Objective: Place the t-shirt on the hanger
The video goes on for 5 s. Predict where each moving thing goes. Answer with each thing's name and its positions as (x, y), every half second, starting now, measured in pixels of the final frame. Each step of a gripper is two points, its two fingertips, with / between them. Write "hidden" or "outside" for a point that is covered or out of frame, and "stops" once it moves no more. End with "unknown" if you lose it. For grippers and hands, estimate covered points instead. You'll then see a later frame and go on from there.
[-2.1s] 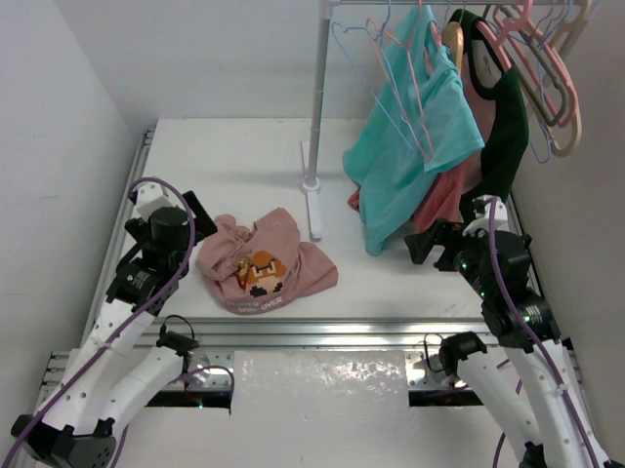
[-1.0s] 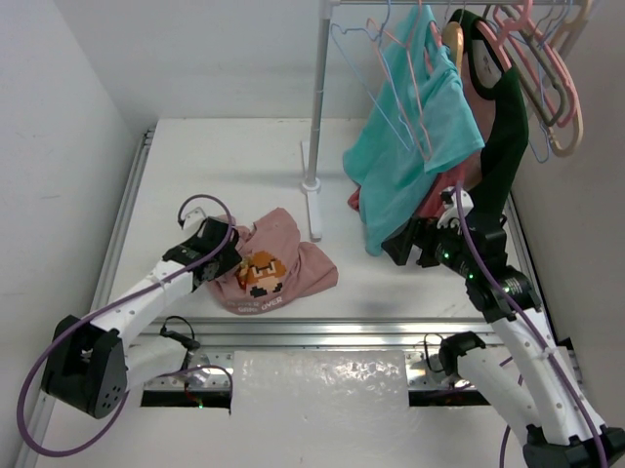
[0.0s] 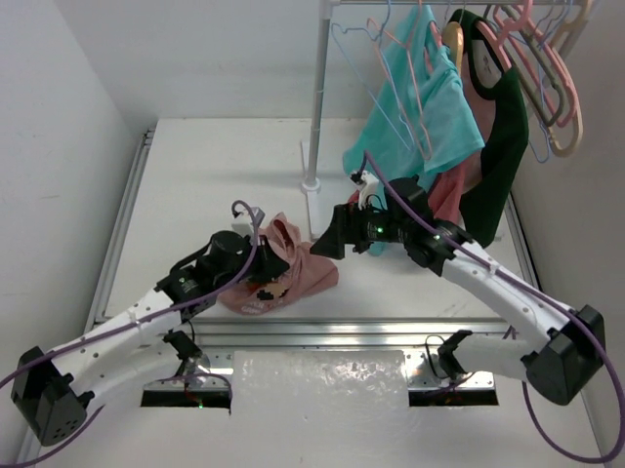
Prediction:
robot's left gripper: (287, 264)/(287, 264) (266, 299)/(266, 299) (262, 299)/(262, 299) (246, 295)/(268, 288) (269, 279)/(290, 273) (293, 283)/(304, 283) (292, 283)/(302, 283) (291, 287)/(301, 286) (280, 284)/(280, 284) (255, 211)/(255, 211) (255, 191)/(255, 191)
robot's right gripper: (312, 249)/(332, 240) (297, 269)/(320, 265) (270, 271)/(280, 267) (287, 269)/(287, 269) (312, 269)/(312, 269) (312, 267)/(312, 267) (313, 265)/(313, 265) (312, 265)/(312, 265) (312, 265)/(312, 265) (302, 280)/(304, 280) (334, 208)/(354, 200)

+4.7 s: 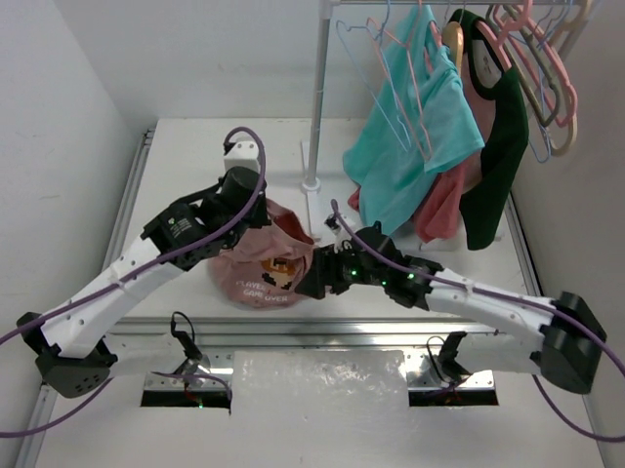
pink printed t-shirt: (264, 258) (271, 266) (274, 269) (274, 269) (272, 262) stops
blue wire hanger: (379, 70) (382, 72) (382, 72) (378, 69) (391, 67) (377, 175) (361, 241) (357, 232) (359, 225) (356, 225) (353, 230)
robot's left gripper: (262, 202)/(262, 202) (250, 205)/(250, 205) (250, 222)/(250, 222) (253, 224)/(253, 224) (261, 197)/(261, 197) (255, 189)/(255, 189) (256, 193)/(256, 193) (273, 206)/(273, 206) (259, 200)/(259, 200) (263, 202)/(263, 202) (256, 198)/(256, 198)
robot's right gripper: (296, 288)/(313, 281) (354, 135)/(377, 129) (368, 91)/(397, 81) (373, 89)/(383, 86) (398, 67)/(398, 67) (399, 207)/(399, 207) (375, 259)/(375, 259) (370, 241)/(370, 241) (378, 240)/(378, 240) (370, 241)/(370, 241) (366, 250)/(366, 250)

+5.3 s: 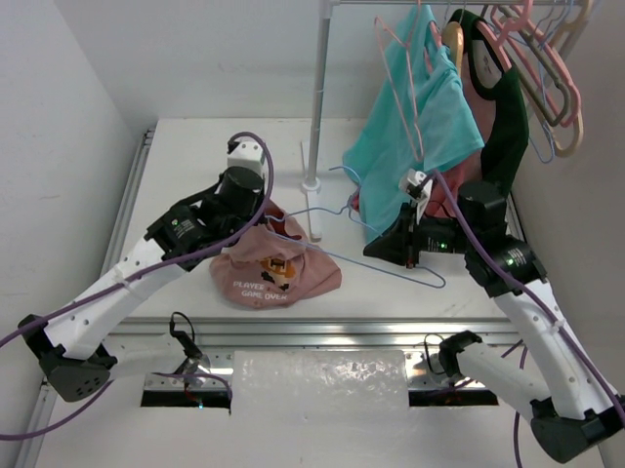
pink printed t-shirt: (271, 261) (272, 259) (286, 234) (284, 246) (270, 251) (271, 250) (269, 256) (276, 254) (279, 256) (266, 257) (267, 262)
blue wire hanger: (352, 232) (328, 219) (326, 201) (297, 219) (285, 222) (298, 216) (305, 223) (318, 217) (312, 218) (276, 212) (276, 218)
robot's left gripper: (258, 198)/(258, 198) (278, 201)/(278, 201) (265, 173)/(265, 173) (267, 179)/(267, 179) (266, 180)/(301, 188) (236, 179)/(274, 204) (268, 175)/(296, 211) (276, 195)/(294, 226) (288, 215)/(288, 216) (250, 212)/(250, 213) (243, 219)/(243, 220)
robot's right gripper: (364, 251)/(364, 251) (335, 231)/(335, 231) (331, 201)/(331, 201) (300, 236)/(300, 236) (291, 238)/(291, 238) (306, 230)/(306, 230) (317, 238)/(317, 238) (332, 234)/(332, 234) (337, 237)/(331, 225) (330, 214)/(338, 195) (342, 216)/(347, 192)

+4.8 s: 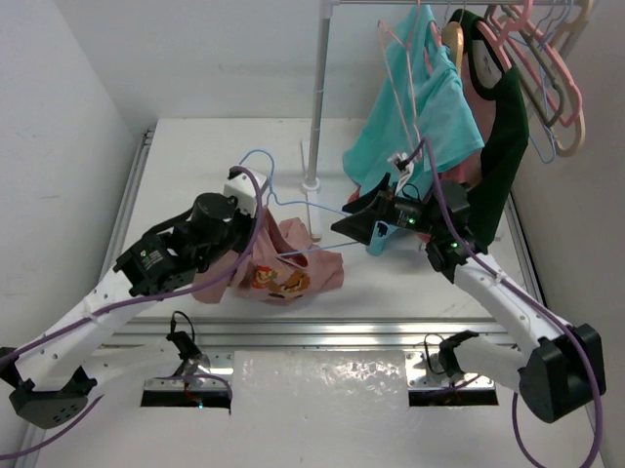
pink printed t-shirt: (268, 262) (266, 262) (265, 255) (266, 253) (269, 253) (276, 251) (285, 248) (299, 240) (306, 238) (304, 235) (312, 239)
blue wire hanger: (278, 222) (273, 210) (264, 195) (269, 194) (274, 197) (274, 207) (276, 212) (284, 207) (291, 209) (299, 195) (307, 200)
robot's left gripper: (251, 220)/(252, 220) (247, 220)/(247, 220) (236, 208)/(237, 208) (243, 207)/(244, 207) (248, 207)/(248, 207) (248, 222)/(248, 222) (252, 224)/(252, 224) (262, 220)/(262, 220) (270, 224)/(270, 224) (272, 207)/(272, 207) (283, 195)/(283, 195)
robot's right gripper: (334, 223)/(343, 207) (339, 223)/(345, 197) (325, 229)/(338, 217) (300, 238)/(311, 228) (297, 236)/(297, 236) (345, 191)/(345, 191) (360, 175)/(360, 175) (375, 162)/(375, 162) (378, 149)/(378, 149) (339, 188)/(339, 188) (361, 201)/(381, 171)

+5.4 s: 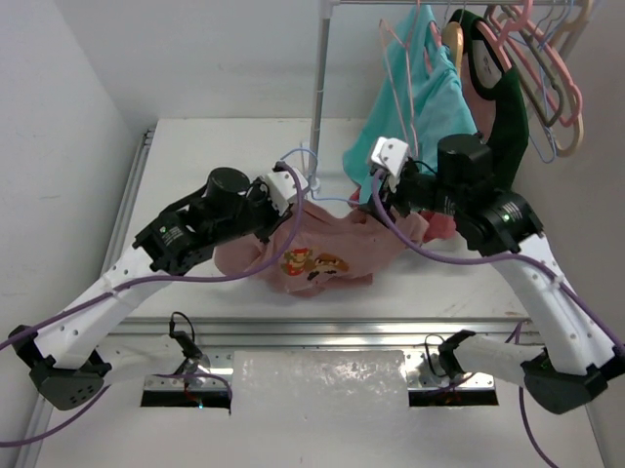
pink printed t-shirt: (320, 245) (324, 241) (335, 240) (344, 241) (350, 246) (340, 243) (336, 245) (337, 247) (340, 248) (347, 231) (359, 205)
blue wire hanger: (312, 211) (318, 198) (324, 192) (323, 196) (324, 199) (331, 195) (337, 198) (340, 203) (341, 204) (360, 178) (382, 133)
robot's left gripper: (291, 214)/(291, 214) (289, 212)/(290, 214) (264, 188)/(265, 189) (249, 176)/(282, 202) (303, 194)/(303, 194) (306, 192)/(306, 192) (313, 202)/(313, 202) (312, 201)/(312, 201) (311, 197)/(311, 198) (287, 160)/(306, 182) (230, 145)/(265, 156)
robot's right gripper: (359, 206)/(371, 176) (356, 213)/(356, 213) (373, 190)/(373, 190) (370, 198)/(370, 198) (372, 202)/(372, 202) (358, 215)/(363, 186) (355, 196)/(355, 196) (342, 204)/(343, 201) (345, 199)/(345, 199) (358, 182)/(358, 182) (386, 128)/(386, 128)

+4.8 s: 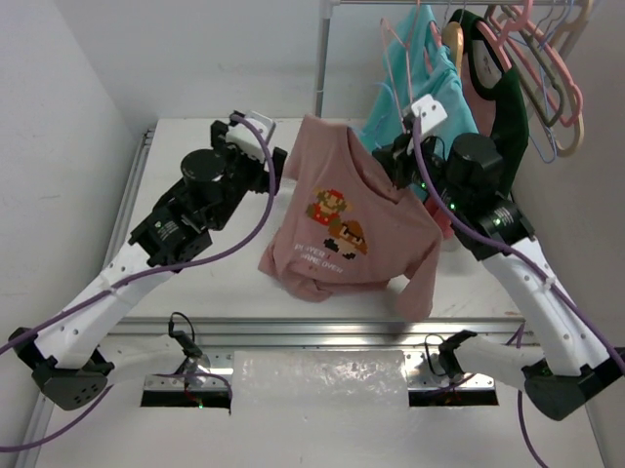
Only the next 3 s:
pink printed t-shirt: (352, 219) (368, 175) (365, 162) (359, 164) stops
blue wire hanger: (373, 160) (391, 89) (387, 75) (381, 77) stops
robot's left gripper: (248, 140)/(279, 155) (209, 164)/(244, 172) (220, 215)/(251, 223) (233, 220)/(261, 230) (237, 221)/(265, 232) (206, 216)/(239, 216) (138, 231)/(175, 209)
robot's right gripper: (375, 149)/(375, 149) (400, 60)/(400, 60) (383, 56)/(383, 56) (377, 54)/(377, 54) (370, 67)/(383, 63) (389, 97)/(435, 88) (428, 221)/(470, 216)

